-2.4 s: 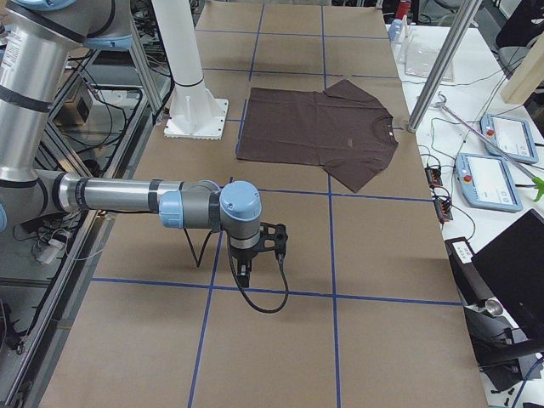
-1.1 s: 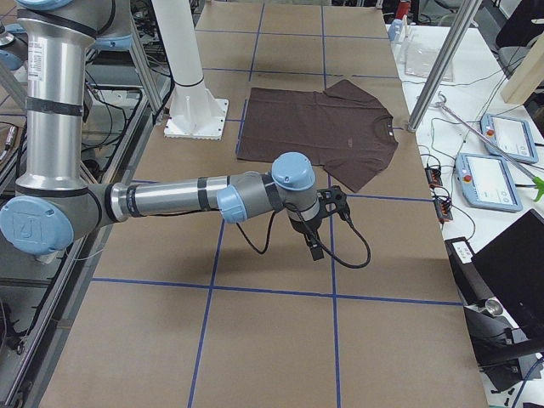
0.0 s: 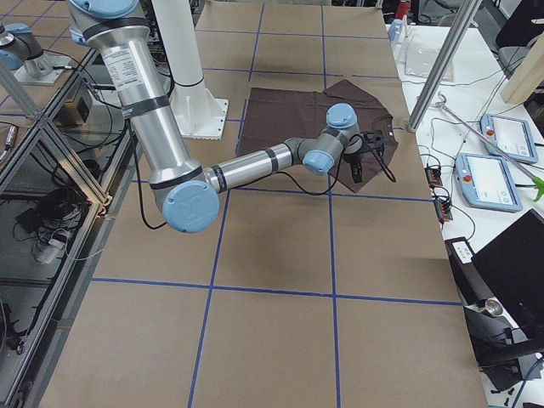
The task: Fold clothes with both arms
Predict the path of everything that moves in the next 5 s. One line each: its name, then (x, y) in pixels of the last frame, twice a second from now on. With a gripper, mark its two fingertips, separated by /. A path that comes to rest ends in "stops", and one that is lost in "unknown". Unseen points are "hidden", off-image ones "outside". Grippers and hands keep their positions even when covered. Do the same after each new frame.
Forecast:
robot's left gripper: outside outside outside outside outside outside outside outside outside outside (338, 3)/(331, 9)
robot's right gripper: (358, 163)/(360, 181) (356, 174)/(357, 188) (354, 179)/(355, 192) (353, 182)/(354, 194) (353, 183)/(354, 194) (355, 183)/(355, 193) (358, 179)/(358, 179) (358, 151)/(358, 152) (354, 138)/(353, 143) (356, 125)/(356, 139) (360, 144)/(364, 162)

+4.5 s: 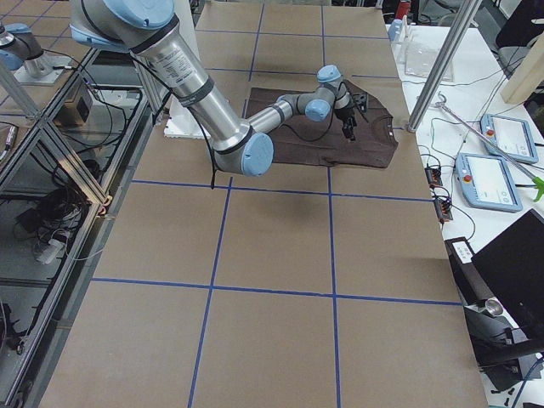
robot's left gripper: outside (337, 1)/(330, 8) (345, 36)/(343, 41) (350, 66)/(350, 72) (349, 74)/(349, 79) (347, 77)/(347, 82) (345, 79)/(346, 84) (347, 82)/(347, 82) (350, 82)/(350, 82) (347, 93)/(347, 94) (346, 94)/(347, 99)
robot's right gripper: (356, 125)/(355, 139) (360, 142)/(364, 160) (353, 178)/(361, 199) (347, 187)/(356, 210) stops

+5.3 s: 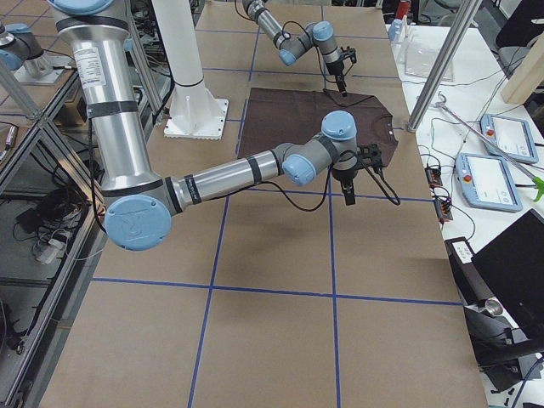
robot's left gripper: (344, 89)/(345, 97) (320, 74)/(318, 81) (288, 76)/(286, 81) (269, 80)/(267, 87) (258, 86)/(257, 91) (253, 88)/(253, 92) (253, 91)/(253, 91) (253, 91)/(253, 91) (255, 91)/(255, 91) stops
robot's right gripper: (344, 179)/(349, 202) (310, 156)/(308, 178) (267, 142)/(262, 161) (252, 138)/(246, 157) (251, 138)/(246, 156) (251, 138)/(246, 156) (251, 138)/(246, 156) (250, 140)/(243, 157) (243, 146)/(238, 160) (242, 151)/(237, 162) (238, 154)/(235, 163)

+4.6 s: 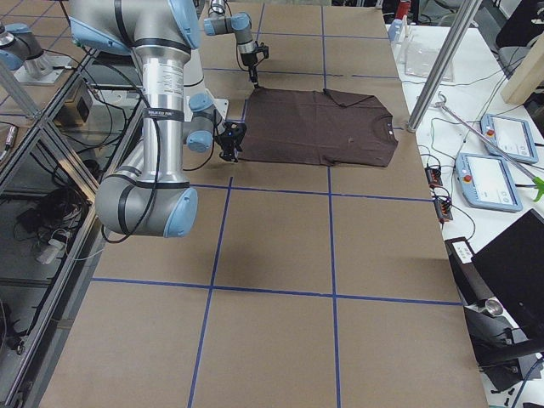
dark brown T-shirt: (315, 127) (315, 127) (315, 127) (313, 126) (305, 122) (298, 117) (305, 118) (314, 120) (320, 121) stops
robot's left gripper: (258, 90)/(258, 90) (258, 89)/(258, 90) (258, 89)/(258, 89) (258, 88)/(258, 88) (248, 63)/(248, 63) (246, 45)/(246, 46) (285, 45)/(285, 45) (319, 56)/(319, 56) (339, 76)/(339, 76) (344, 83)/(344, 83) (342, 81)/(342, 83)
robot's right gripper: (241, 152)/(237, 162) (238, 154)/(235, 163) (237, 157)/(236, 158) (240, 157)/(240, 157) (236, 131)/(236, 131) (236, 108)/(236, 108) (276, 105)/(276, 105) (320, 117)/(320, 117) (345, 134)/(345, 134) (350, 151)/(350, 151) (350, 150)/(349, 154)

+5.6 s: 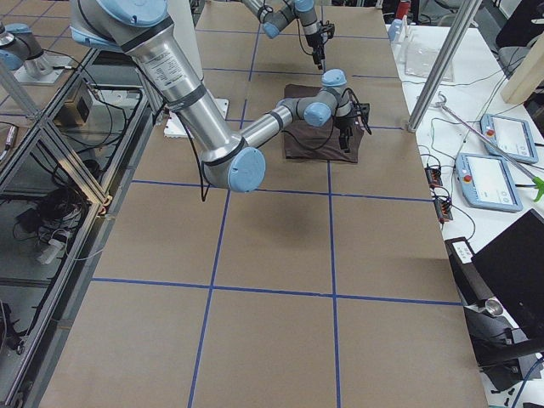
dark brown T-shirt: (320, 123) (320, 123) (320, 123) (320, 123) (320, 122) (325, 110) (338, 101) (350, 95) stops
robot's left gripper: (324, 62)/(321, 71) (298, 76)/(298, 82) (291, 85)/(291, 88) (289, 87)/(290, 89) (290, 87)/(290, 87) (314, 70)/(314, 71) (357, 67)/(357, 68) (374, 62)/(374, 62) (371, 52)/(369, 62) stops
robot's right gripper: (350, 137)/(348, 152) (349, 136)/(346, 152) (348, 136)/(346, 152) (347, 137)/(345, 153) (347, 137)/(345, 152) (347, 136)/(345, 151) (345, 132)/(342, 148) (337, 129)/(334, 146) (344, 116)/(340, 130) (347, 109)/(343, 121) (345, 112)/(342, 122)

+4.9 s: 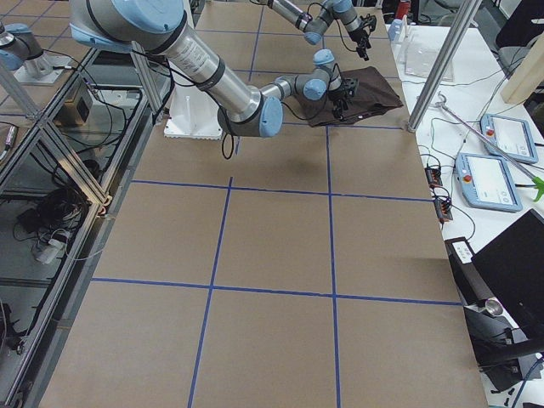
dark brown T-shirt: (349, 97) (349, 97) (349, 97) (349, 97) (349, 97) (348, 98) (340, 105) (332, 112) (326, 116) (320, 120) (315, 124)
robot's left gripper: (369, 50)/(367, 61) (369, 50)/(366, 62) (368, 50)/(366, 62) (368, 50)/(366, 62) (368, 50)/(366, 61) (368, 50)/(366, 61) (368, 50)/(366, 61) (369, 50)/(366, 61) (369, 51)/(366, 62) (357, 58)/(353, 67) (311, 74)/(310, 78)
robot's right gripper: (346, 110)/(342, 121) (343, 114)/(341, 123) (342, 116)/(341, 124) (341, 118)/(340, 124) (340, 119)/(339, 125) (339, 121)/(339, 122) (338, 115)/(338, 115) (316, 126)/(316, 126) (285, 139)/(285, 139) (276, 139)/(276, 146) (269, 128)/(267, 146)

